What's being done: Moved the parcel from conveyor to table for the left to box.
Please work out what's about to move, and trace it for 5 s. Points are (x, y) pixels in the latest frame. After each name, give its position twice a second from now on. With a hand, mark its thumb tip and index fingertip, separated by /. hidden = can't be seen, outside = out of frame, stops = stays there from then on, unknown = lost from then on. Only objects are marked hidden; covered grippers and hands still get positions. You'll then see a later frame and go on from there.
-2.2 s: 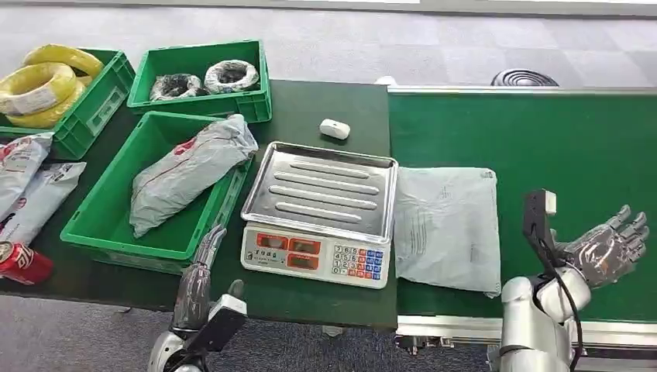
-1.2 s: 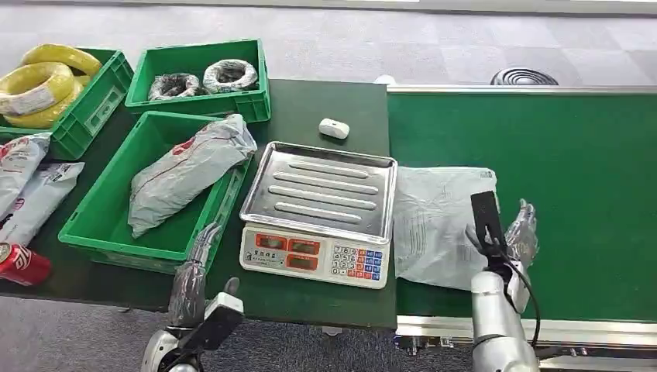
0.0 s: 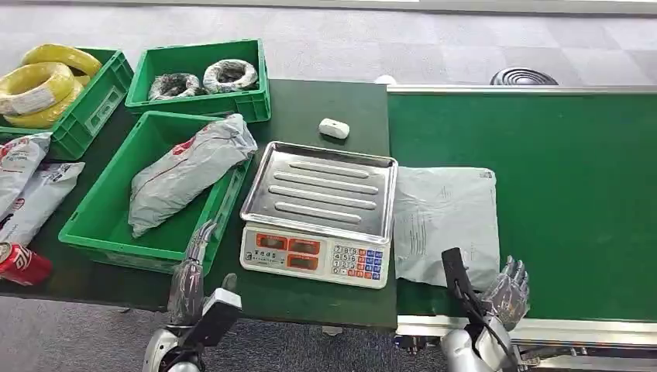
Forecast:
large grey mailer bag: (446, 227) (446, 227) (446, 227) (444, 225) (470, 223) (504, 223) (538, 222) (479, 195) (419, 168) (406, 168) (387, 170)
left robot hand: (231, 275)/(215, 224) (231, 275)/(215, 223) (230, 275)/(215, 223) (228, 276)/(211, 224) (229, 278)/(212, 225) (230, 280)/(214, 226) (231, 283)/(216, 227) (235, 280)/(221, 225) (246, 276)/(236, 223) (250, 276)/(241, 224) (248, 279)/(240, 227)
right robot hand: (462, 272)/(510, 258) (466, 275)/(514, 261) (469, 277)/(514, 265) (478, 279)/(496, 269) (523, 260)/(530, 245) (575, 235)/(577, 213) (628, 211)/(624, 181) (573, 131)/(567, 109) (456, 83)/(453, 69) (420, 86)/(414, 73) (373, 93)/(365, 79)

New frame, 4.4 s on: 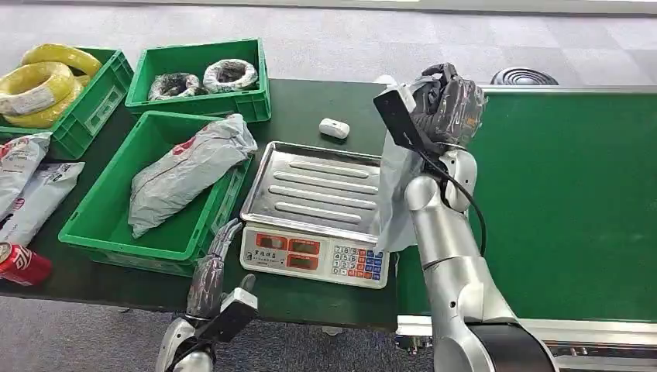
large grey mailer bag: (410, 168) (391, 170) (364, 171) (352, 178) (355, 189) (357, 201) (357, 203) (357, 197) (348, 214) (343, 224) (343, 224)
narrow white mailer bag with red print: hidden hidden hidden hidden hidden hidden (655, 181) (653, 189) (651, 197) (649, 204) (647, 211)
left robot hand: (250, 275)/(241, 223) (248, 278)/(240, 227) (247, 283)/(238, 231) (245, 288)/(235, 235) (243, 292)/(232, 239) (242, 295)/(229, 242) (242, 293)/(231, 239) (244, 290)/(233, 237) (244, 290)/(233, 238) (242, 294)/(230, 242) (237, 288)/(222, 234)
right robot hand: (429, 84)/(424, 72) (382, 92)/(375, 78) (313, 104)/(307, 89) (276, 132)/(277, 102) (270, 167)/(281, 115) (264, 202)/(285, 127) (264, 208)/(285, 129) (274, 178)/(296, 101) (366, 103)/(479, 31) (498, 62)/(621, 74) (558, 97)/(654, 150)

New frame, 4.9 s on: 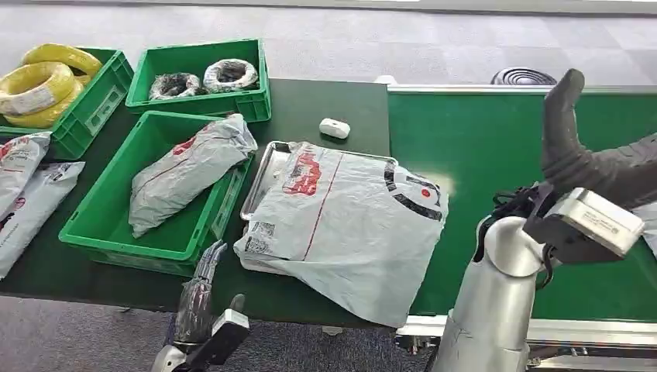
large grey mailer bag: (343, 224) (343, 224) (343, 224) (343, 224) (343, 224) (343, 224) (338, 222) (336, 217) (335, 213) (300, 157) (216, 113)
narrow white mailer bag with red print: (648, 211) (646, 215) (643, 220) (640, 223) (636, 225) (631, 227) (625, 228) (618, 228) (611, 228) (604, 228) (596, 228)
left robot hand: (239, 296)/(226, 245) (227, 255)/(206, 193) (221, 234)/(190, 169) (296, 226)/(290, 158) (359, 231)/(376, 164) (368, 281)/(396, 223) (362, 281)/(382, 223) (356, 264)/(370, 227) (350, 250)/(363, 222) (293, 156)/(286, 141) (193, 92)/(174, 78)
right robot hand: (574, 72)/(655, 142) (494, 197)/(648, 185) (465, 220)/(573, 191) (448, 222)/(541, 190) (434, 226)/(511, 191) (430, 235)/(494, 198) (426, 237)/(487, 199) (423, 238)/(482, 199) stops

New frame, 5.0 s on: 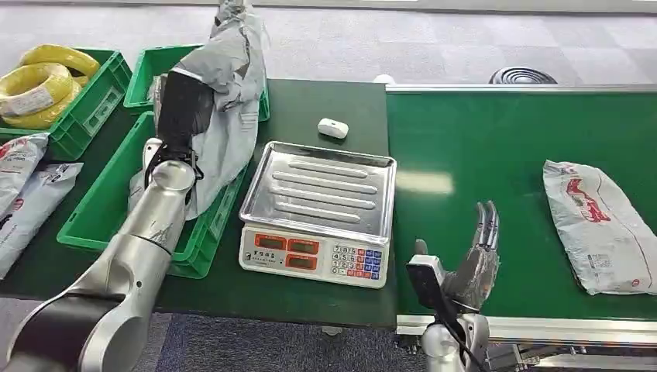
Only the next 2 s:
large grey mailer bag: (216, 113) (159, 125) (146, 148) (154, 162) (151, 162)
narrow white mailer bag with red print: (596, 228) (589, 228) (583, 228) (576, 228) (571, 228)
left robot hand: (193, 92)/(174, 78) (123, 109)/(101, 99) (103, 142)/(78, 136) (101, 168)/(64, 150) (81, 152)/(40, 133)
right robot hand: (420, 242)/(480, 203) (423, 244)/(483, 208) (426, 246)/(487, 211) (425, 244)/(485, 209) (465, 217)/(551, 190)

